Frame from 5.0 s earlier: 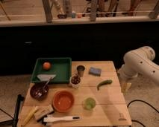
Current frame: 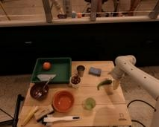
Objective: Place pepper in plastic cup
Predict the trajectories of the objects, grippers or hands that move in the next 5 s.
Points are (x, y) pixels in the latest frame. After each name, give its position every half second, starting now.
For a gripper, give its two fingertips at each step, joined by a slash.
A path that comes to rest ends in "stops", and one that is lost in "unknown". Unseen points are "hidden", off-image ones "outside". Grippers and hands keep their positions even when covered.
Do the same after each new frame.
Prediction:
green chili pepper: (104, 84) (104, 84) (104, 85) (104, 85) (104, 86) (104, 87) (105, 87) (105, 88) (105, 89) (105, 89) (105, 90)
robot gripper: (111, 81)/(115, 89) (111, 82)/(115, 89) (110, 82)/(114, 89) (110, 83)/(114, 89) (110, 83)/(114, 89) (110, 83)/(114, 89) (109, 84)/(113, 89) (109, 84)/(113, 89) (109, 85)/(113, 89) stops

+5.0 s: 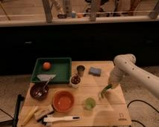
green chili pepper: (105, 90) (103, 92) (102, 94) (100, 96) (98, 98) (97, 100) (95, 102) (93, 103) (91, 105) (90, 107) (88, 109)
robot gripper: (108, 85)/(112, 89) (107, 87)/(111, 90) (105, 89)/(109, 92) (103, 90)/(107, 94) (101, 92)/(105, 96) (99, 94)/(103, 97) (98, 95)/(102, 99) (96, 97)/(100, 101) (94, 99)/(98, 102) (92, 100)/(96, 104) (90, 102)/(94, 106)

